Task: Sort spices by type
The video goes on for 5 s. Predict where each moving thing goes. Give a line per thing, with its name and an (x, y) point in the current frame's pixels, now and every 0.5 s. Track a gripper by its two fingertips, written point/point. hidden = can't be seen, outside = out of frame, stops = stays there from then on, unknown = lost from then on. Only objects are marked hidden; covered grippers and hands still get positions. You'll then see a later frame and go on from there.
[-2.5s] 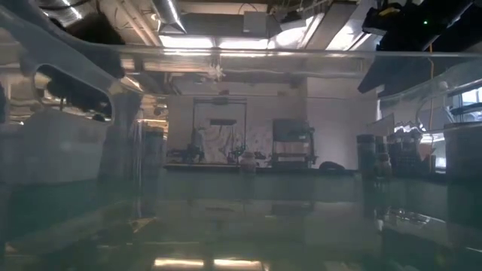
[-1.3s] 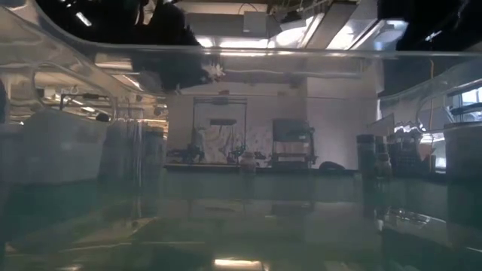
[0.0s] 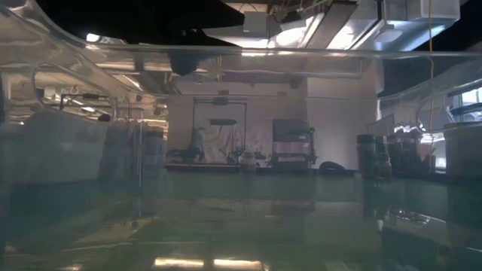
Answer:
tall dark spice bottle: hidden hidden hidden hidden hidden hidden (377, 144) (322, 146) (311, 147) (301, 148) (297, 149)
robot's left gripper: (241, 48)/(242, 19) (242, 48)/(243, 19) (241, 50)/(244, 23) (240, 51)/(244, 24) (240, 51)/(244, 25) (239, 57)/(244, 30) (226, 105)/(237, 95) (225, 141)/(235, 138) (225, 142)/(235, 138) (226, 143)/(235, 138) (233, 133)/(242, 125)
robot's right gripper: outside outside outside outside outside outside (374, 95)/(372, 97) (330, 138)/(328, 139) (317, 138)/(317, 139) (314, 134)/(315, 137) (328, 115)/(328, 121)

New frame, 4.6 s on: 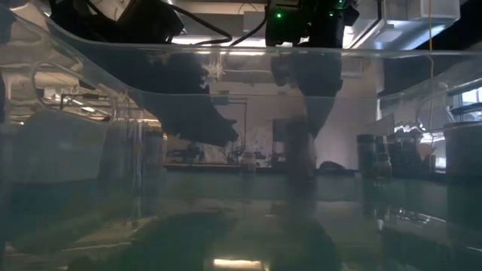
tall dark spice bottle: (299, 148) (297, 149) (295, 149) (294, 149) (293, 149) (281, 128) (237, 99) (173, 87) (130, 98) (114, 117) (111, 134)
robot's left gripper: (226, 144)/(235, 139) (236, 127)/(247, 118) (276, 114)/(287, 102) (299, 124)/(312, 116) (301, 133)/(314, 127) (302, 121)/(310, 115) (252, 80)/(257, 75) (185, 88)/(190, 83) (141, 81)/(151, 76) (123, 87)/(135, 85) (120, 86)/(134, 86)
robot's right gripper: (313, 133)/(315, 137) (340, 113)/(336, 119) (351, 129)/(351, 137) (345, 137)/(344, 141) (341, 135)/(341, 138) (340, 136)/(341, 137) (340, 135)/(340, 137) (322, 125)/(324, 123) (316, 124)/(319, 120) stops

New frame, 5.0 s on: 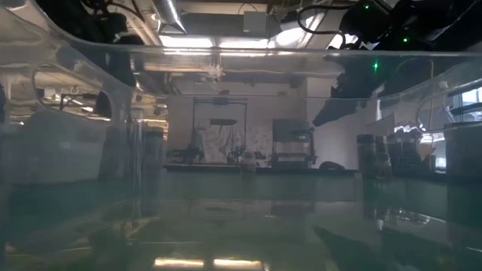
tall dark spice bottle: (111, 134) (114, 148) stops
robot's left gripper: (120, 86)/(134, 86) (124, 105)/(139, 107) (121, 118)/(135, 120) (115, 127)/(130, 129) (114, 127)/(129, 130) (118, 116)/(140, 117) (141, 88)/(160, 81) (181, 71)/(197, 58) (225, 87)/(242, 83) (233, 117)/(253, 115) (238, 145)/(258, 144)
robot's right gripper: (315, 123)/(318, 119) (315, 123)/(318, 119) (315, 123)/(318, 119) (314, 122)/(318, 118) (315, 122)/(318, 118) (314, 122)/(317, 119) (311, 119)/(314, 118) (300, 110)/(303, 110) (294, 116)/(296, 116) stops

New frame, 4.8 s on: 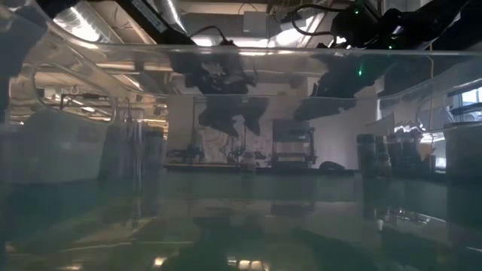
small glass spice jar: (248, 163) (248, 163) (248, 163) (247, 163) (247, 157) (256, 127) (223, 97) (190, 68) (102, 60) (54, 92) (23, 120)
robot's left gripper: (239, 135)/(259, 134) (238, 153)/(257, 153) (242, 155)/(259, 153) (243, 158)/(255, 157) (245, 157)/(255, 157) (257, 122)/(267, 120) (236, 77)/(246, 72) (191, 65)/(200, 57) (110, 57)/(114, 45) (62, 81)/(65, 75) (42, 121)/(42, 121)
robot's right gripper: (295, 119)/(296, 115) (295, 119)/(295, 115) (295, 119)/(295, 115) (295, 119)/(295, 115) (295, 119)/(295, 115) (295, 119)/(295, 115) (295, 119)/(295, 115) (294, 117)/(294, 114) (290, 112)/(292, 111) stops

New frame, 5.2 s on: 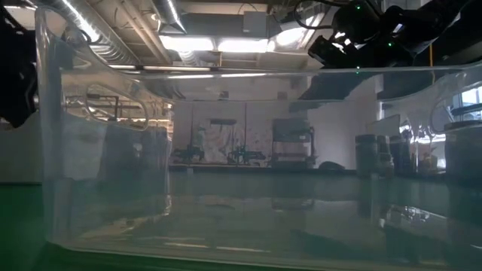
robot's left gripper: (36, 132)/(31, 134) (28, 139)/(20, 143) (27, 128)/(15, 130) (115, 85)/(117, 71) (192, 76)/(197, 64) (206, 112)/(210, 108) (203, 118)/(207, 118) (203, 120)/(207, 121) stops
robot's right gripper: (289, 110)/(292, 110) (289, 110)/(292, 110) (290, 111)/(292, 110) (292, 110)/(295, 112) (343, 96)/(342, 101) (377, 103)/(389, 101) (378, 130)/(389, 122) (387, 152)/(394, 140) (383, 163)/(391, 152) (380, 167)/(390, 158) (383, 167)/(391, 161)

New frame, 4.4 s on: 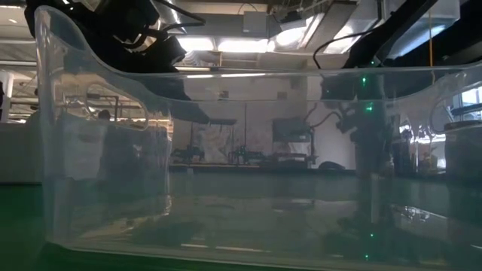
small jar of reddish-brown spice: (383, 166) (383, 166) (383, 165) (383, 164) (340, 156) (295, 159) (280, 163) stops
robot's left gripper: (202, 121)/(207, 121) (202, 122)/(206, 123) (201, 123)/(205, 125) (201, 123)/(205, 125) (202, 121)/(206, 122) (203, 120)/(207, 121) (203, 120)/(207, 121) (204, 119)/(208, 119) (220, 99)/(230, 92) (265, 122)/(281, 116) (275, 155)/(294, 154)
robot's right gripper: (380, 167)/(390, 158) (383, 167)/(392, 160) (387, 165)/(392, 161) (387, 156)/(392, 153) (340, 147)/(343, 151) (289, 136)/(290, 140) (290, 158)/(291, 160) (311, 146)/(309, 150) (341, 169)/(338, 166) (334, 179)/(331, 174) (330, 177)/(327, 173)

